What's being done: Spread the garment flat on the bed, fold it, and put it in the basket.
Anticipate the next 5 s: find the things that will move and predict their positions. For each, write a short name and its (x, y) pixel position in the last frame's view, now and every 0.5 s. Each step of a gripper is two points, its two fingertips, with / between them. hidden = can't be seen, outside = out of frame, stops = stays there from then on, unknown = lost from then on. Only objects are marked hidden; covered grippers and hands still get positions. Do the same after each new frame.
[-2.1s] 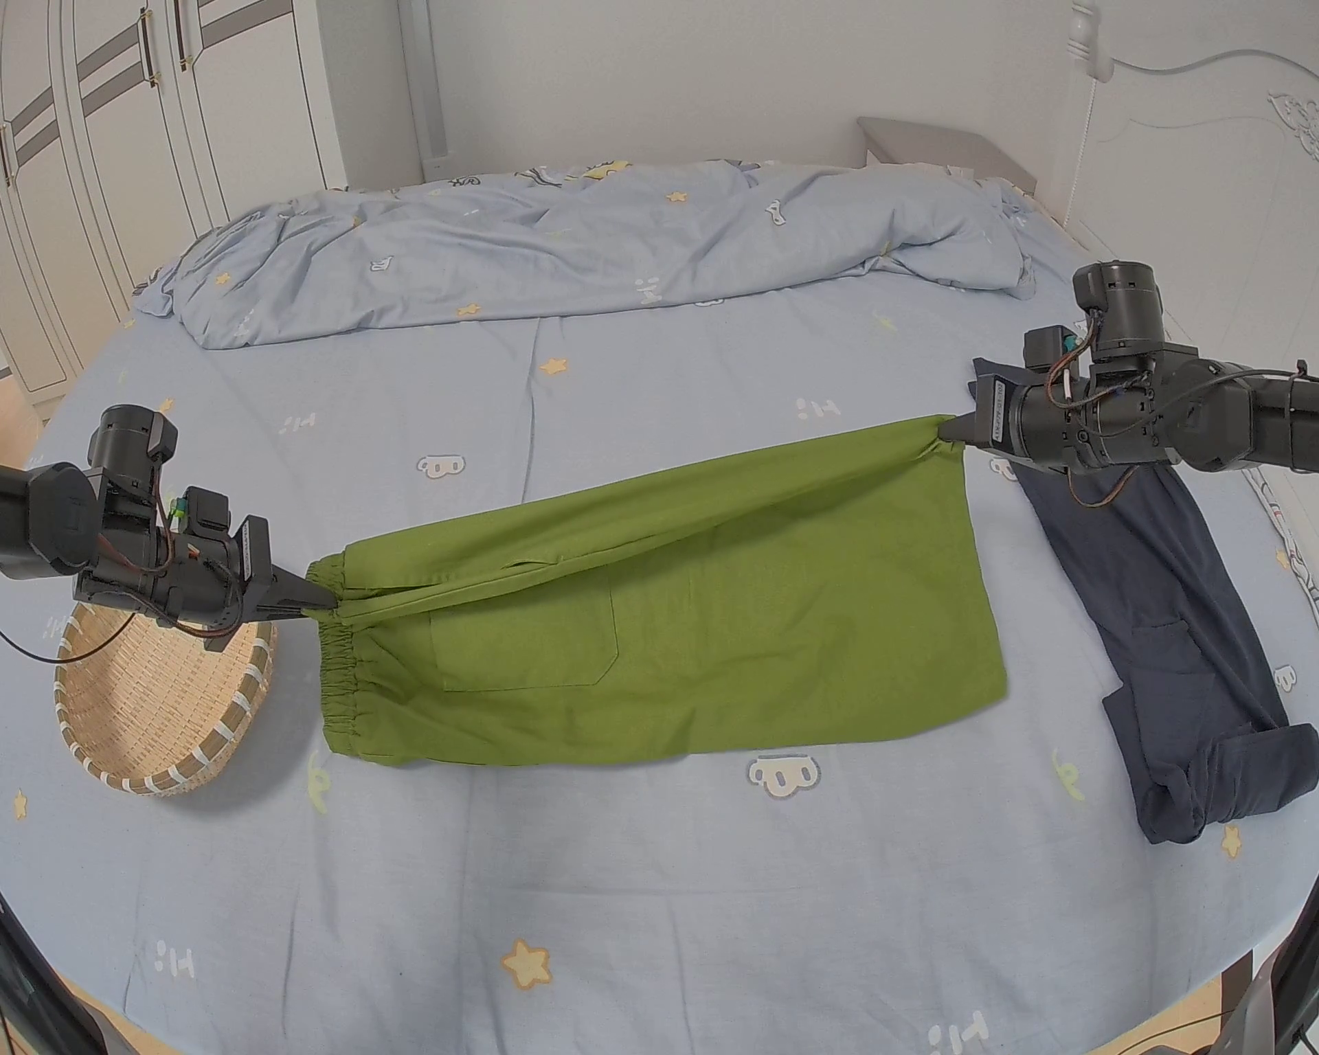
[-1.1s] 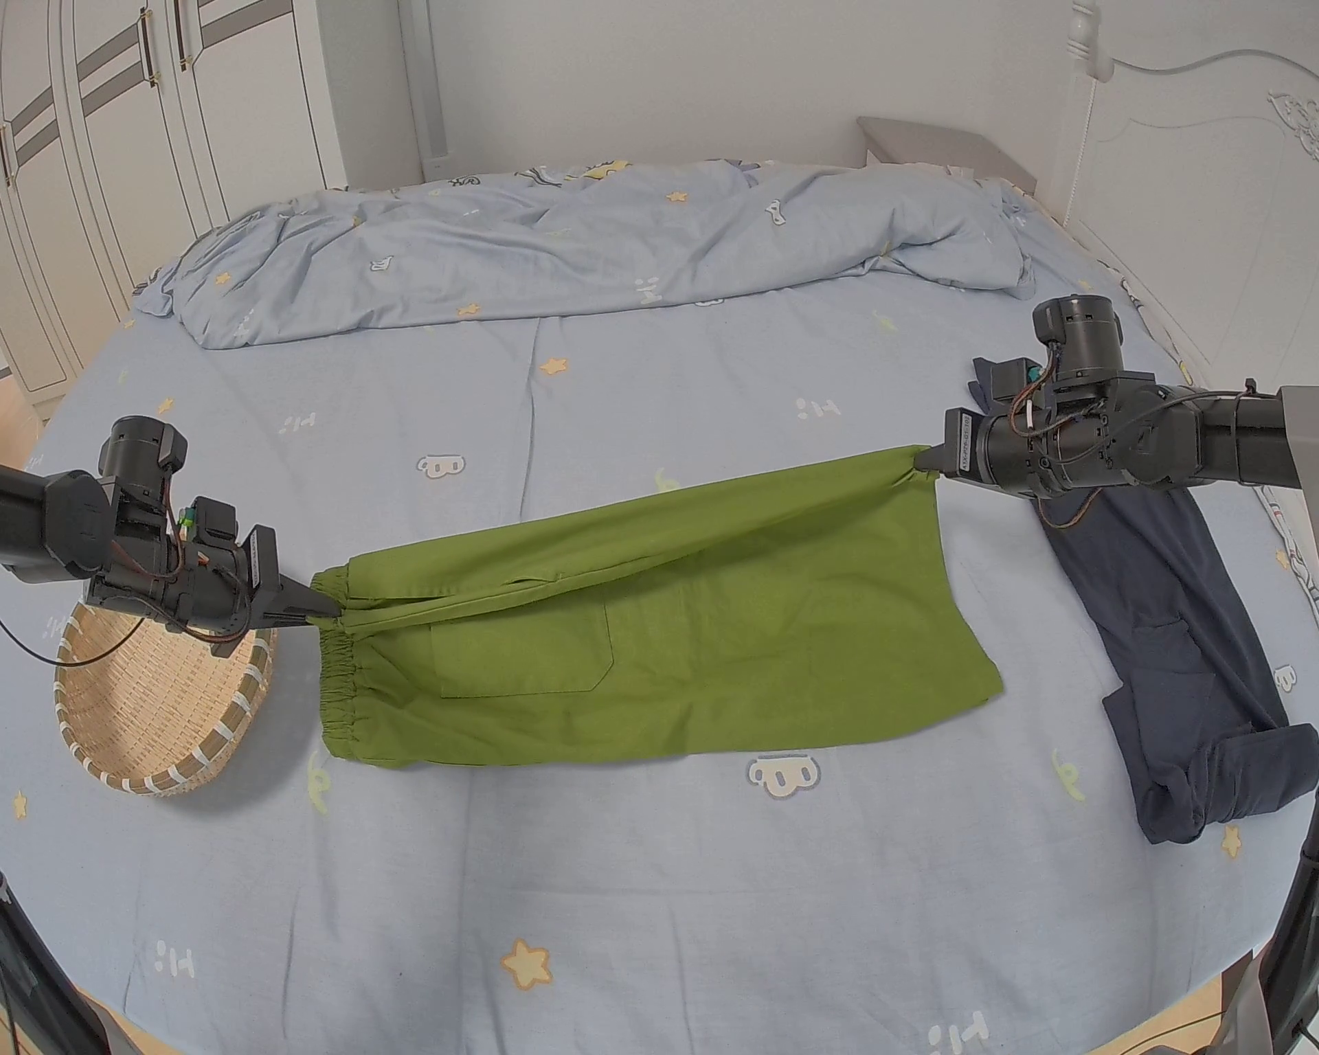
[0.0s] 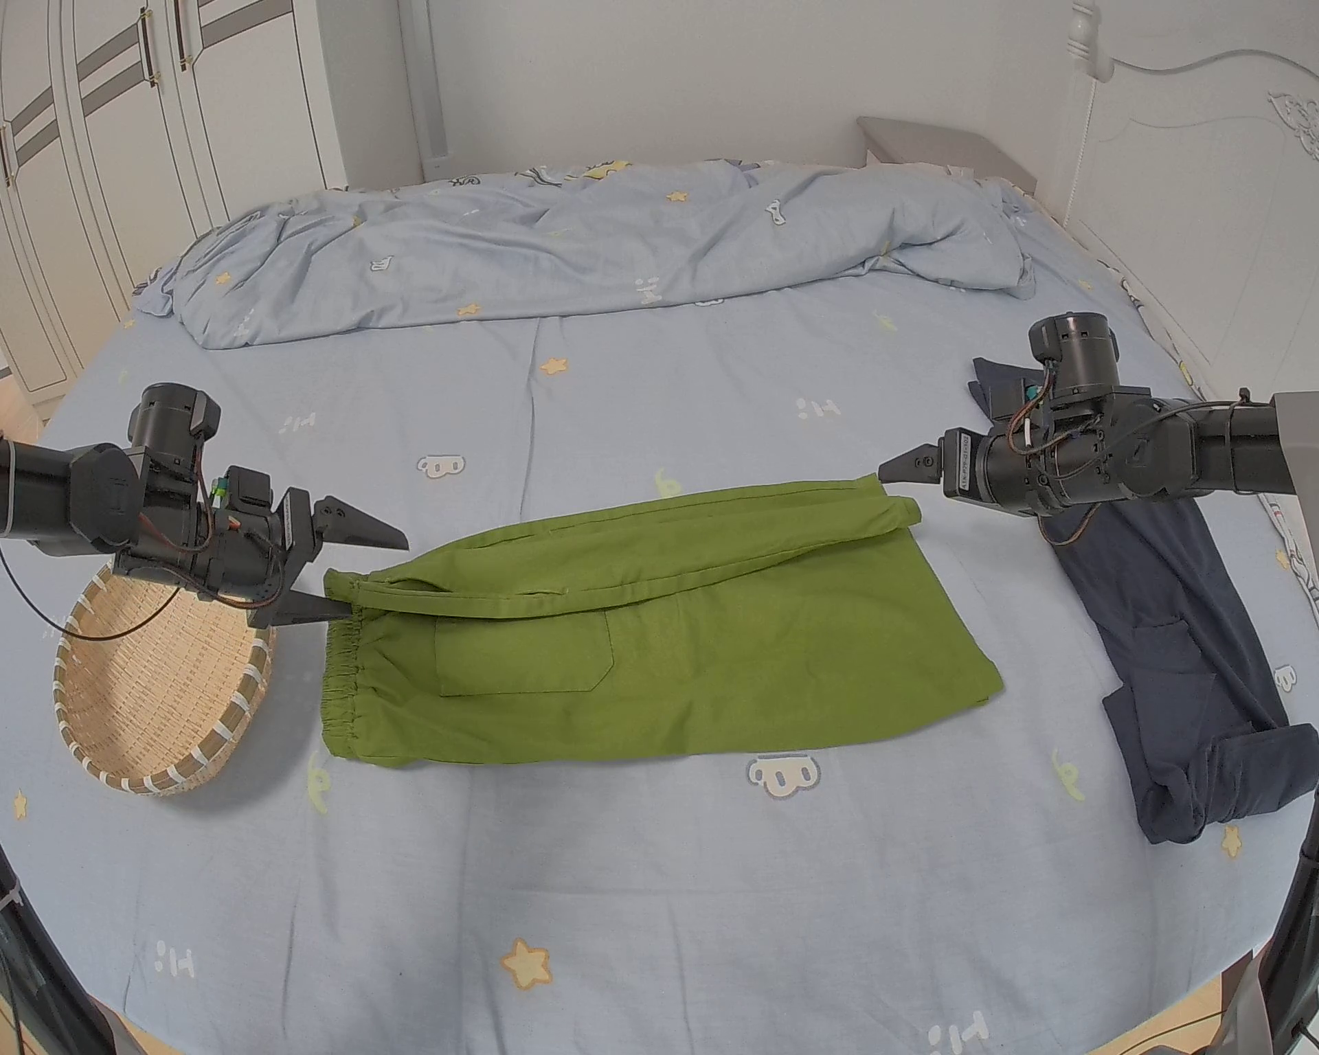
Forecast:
green shorts: (664, 631) (651, 616) stops
robot's left gripper: (350, 600)/(403, 536) (356, 527)/(394, 451) (350, 564)/(396, 493) (332, 623)/(398, 587) (335, 645)/(400, 610) (347, 651)/(412, 619) (369, 653)/(432, 617) (401, 632)/(410, 627) (396, 616)/(405, 610) stops
robot's right gripper: (885, 474)/(959, 493) (906, 473)/(981, 493) (928, 478)/(997, 510) (974, 482)/(1031, 527) (968, 484)/(1026, 529) (966, 486)/(1024, 530) (973, 483)/(1030, 528) (967, 505)/(1025, 548) (937, 601)/(998, 628) (906, 642)/(970, 662) (934, 657)/(940, 659)

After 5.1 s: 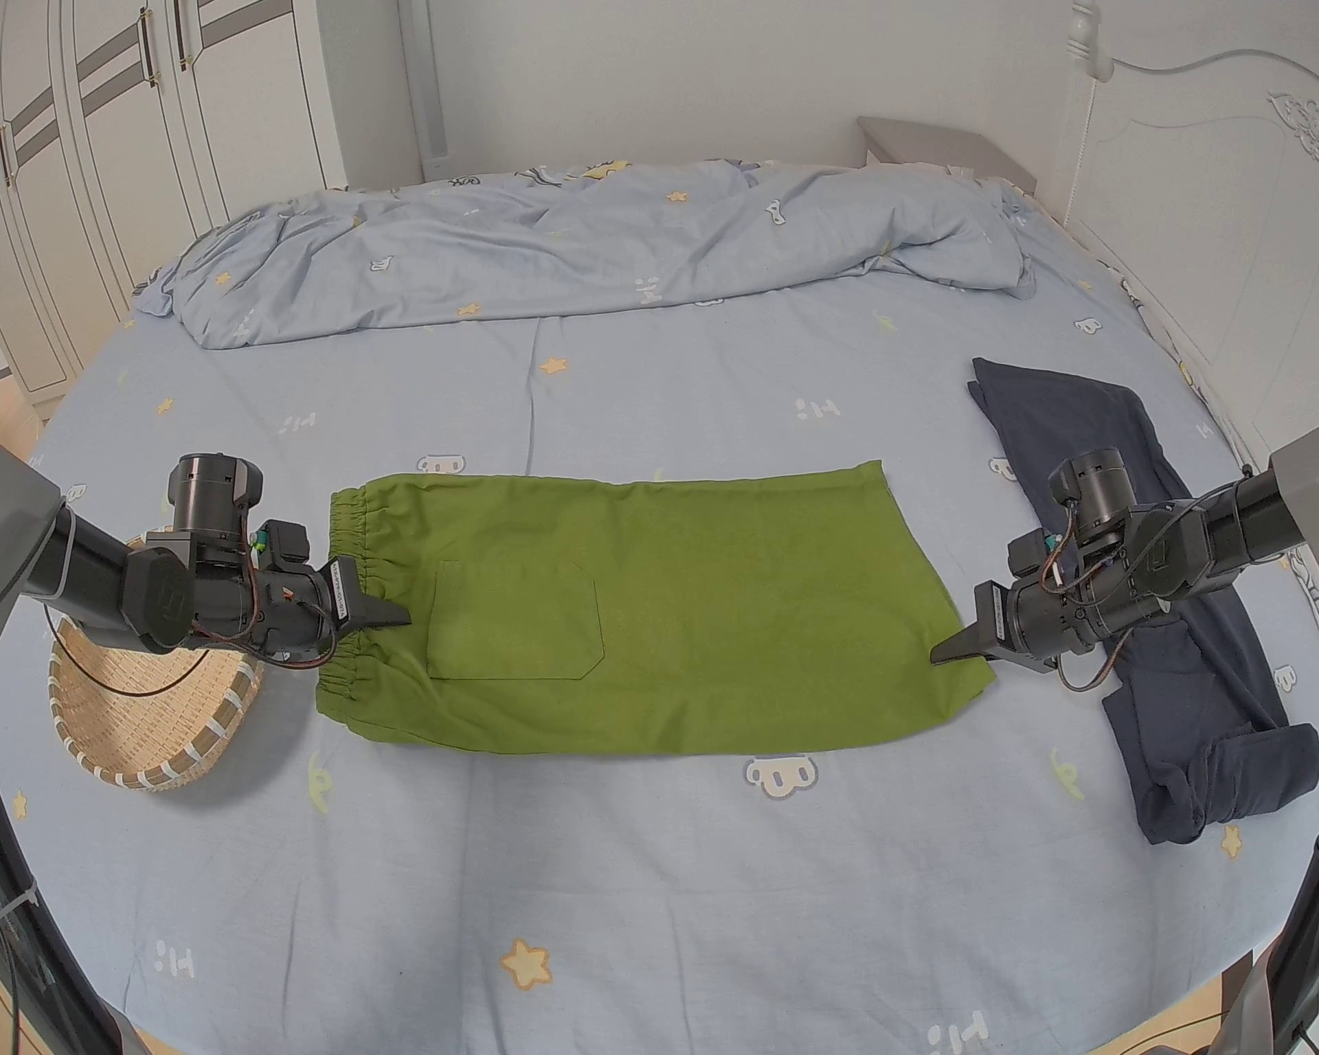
green shorts: (643, 612) (653, 650) (648, 720) (639, 799) (631, 878) (548, 857) (569, 849) (620, 860) (671, 871) (721, 882) (750, 894)
robot's left gripper: (395, 613)/(405, 607) (386, 638)/(396, 632) (359, 781)/(369, 777) (350, 871)/(361, 870) (332, 865)/(344, 864) (232, 789)/(242, 788) (342, 765)/(360, 763) (554, 800)/(583, 800) (691, 815)/(722, 813) (744, 787)/(898, 767) (729, 816)/(918, 776)
robot's right gripper: (936, 656)/(941, 658) (962, 671)/(968, 673) (1024, 836)/(1029, 837) (1039, 936)/(1065, 933) (1026, 818)/(1084, 822) (1034, 705)/(1093, 722) (1029, 705)/(1089, 721) (1028, 708)/(1088, 723) stops

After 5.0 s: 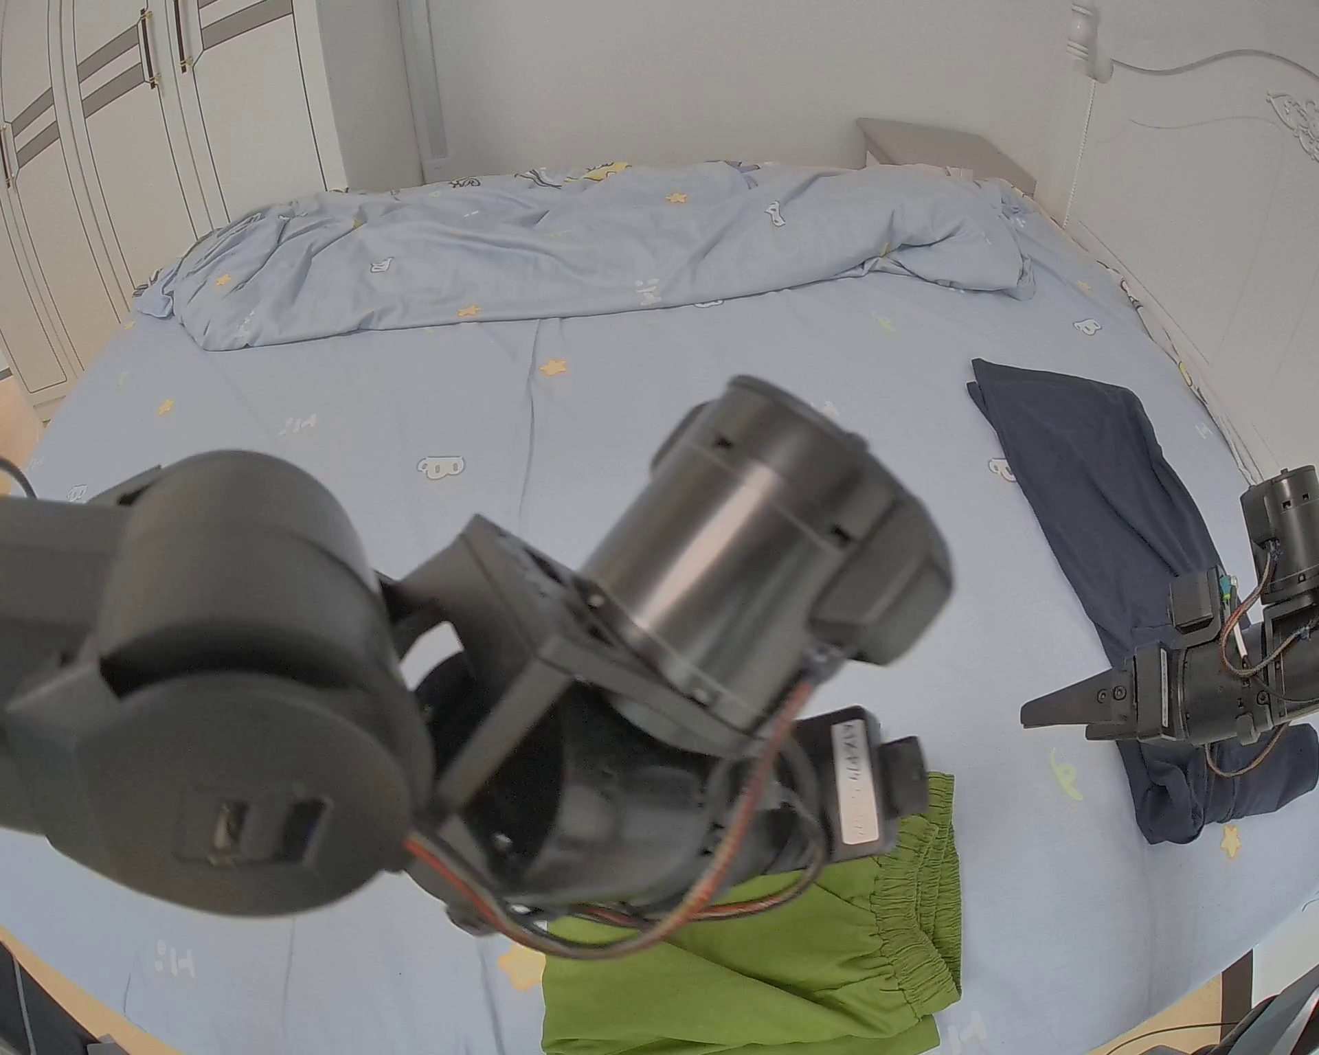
green shorts: (750, 894) (750, 894) (750, 894) (751, 894) (754, 893) (738, 878) (655, 846) (636, 833) (643, 838) (646, 824) (601, 763)
robot's left gripper: (729, 816)/(918, 776) (511, 825)/(619, 810) (521, 882)/(605, 894) (585, 907)/(673, 930) (643, 912)/(731, 928) (661, 880)/(670, 880) (577, 828)/(585, 827) (571, 815)/(579, 814) (576, 821)/(585, 820) (569, 824)/(579, 826) (592, 737)/(605, 743)
robot's right gripper: (1027, 716)/(1090, 730) (1027, 668)/(1089, 687) (1030, 646)/(1090, 668) (1028, 652)/(1089, 674) (1028, 657)/(1089, 678) (1025, 660)/(1086, 680) (1021, 661)/(1083, 681) (1019, 663)/(1080, 680) (1021, 662)/(1081, 679) (1021, 659)/(1081, 677) (1024, 650)/(1084, 667)

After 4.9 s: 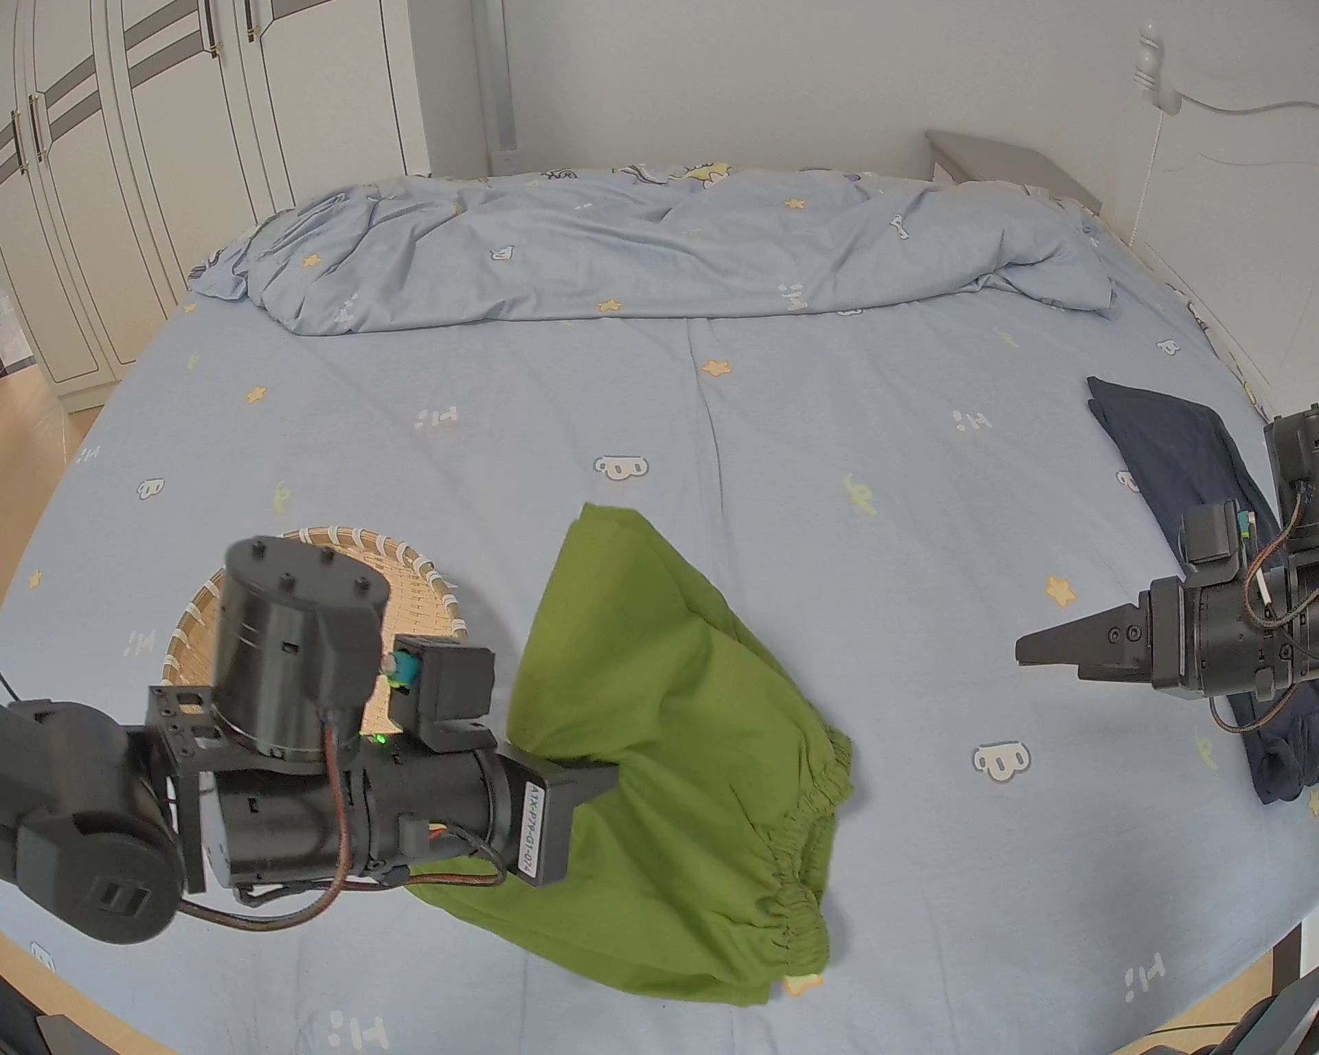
green shorts: (643, 787) (431, 666) (379, 589) (326, 540) (305, 560) (315, 676) (306, 684) stops
robot's left gripper: (602, 752)/(614, 757) (409, 607)/(421, 613) (313, 496)/(322, 499) (245, 421)/(252, 420) (217, 437)/(222, 433) (241, 653)/(246, 648) (263, 672)/(268, 668) (229, 650)/(285, 597) (146, 673)/(207, 647) (128, 831)/(199, 900) (172, 987)/outside
robot's right gripper: (1022, 652)/(1083, 669) (1027, 648)/(1086, 665) (1039, 637)/(1096, 655) (1046, 632)/(1102, 650) (1047, 634)/(1102, 651) (1037, 646)/(1094, 661) (1036, 649)/(1092, 663) (1036, 649)/(1092, 663) (1079, 645)/(1128, 658) (1227, 882)/(1258, 831) (1209, 1010)/(1258, 943)

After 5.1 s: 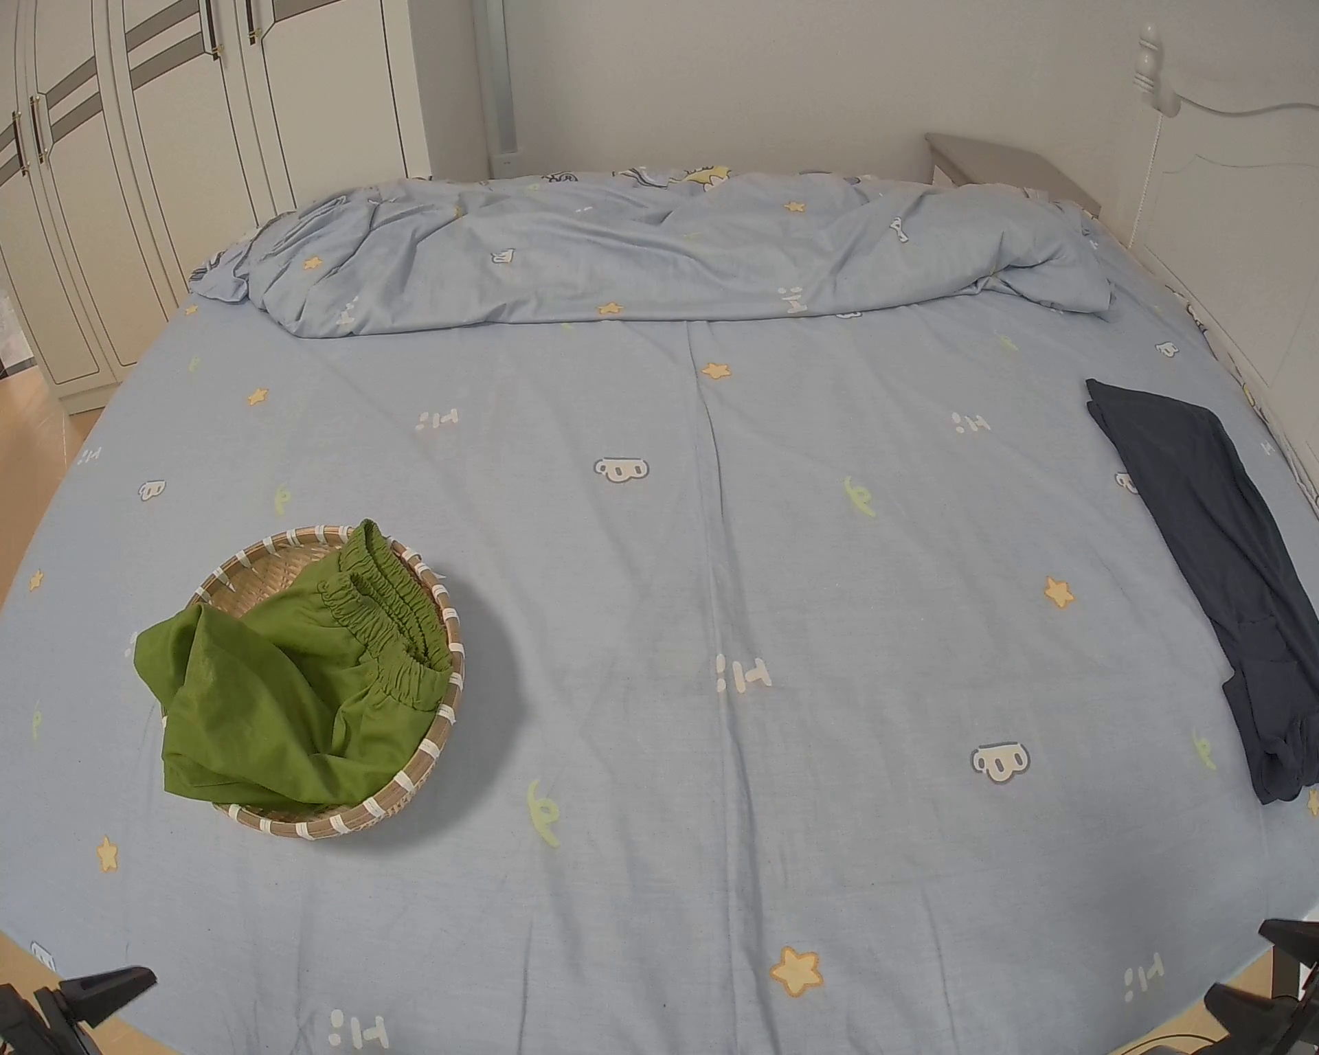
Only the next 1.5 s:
robot's left gripper: (152, 967)/outside (26, 876)/(105, 895) (53, 887)/(143, 928) (68, 891)/(163, 943)
robot's right gripper: (1210, 989)/(1263, 925) (1224, 881)/(1292, 832) (1210, 895)/(1282, 846) (1206, 902)/(1278, 855)

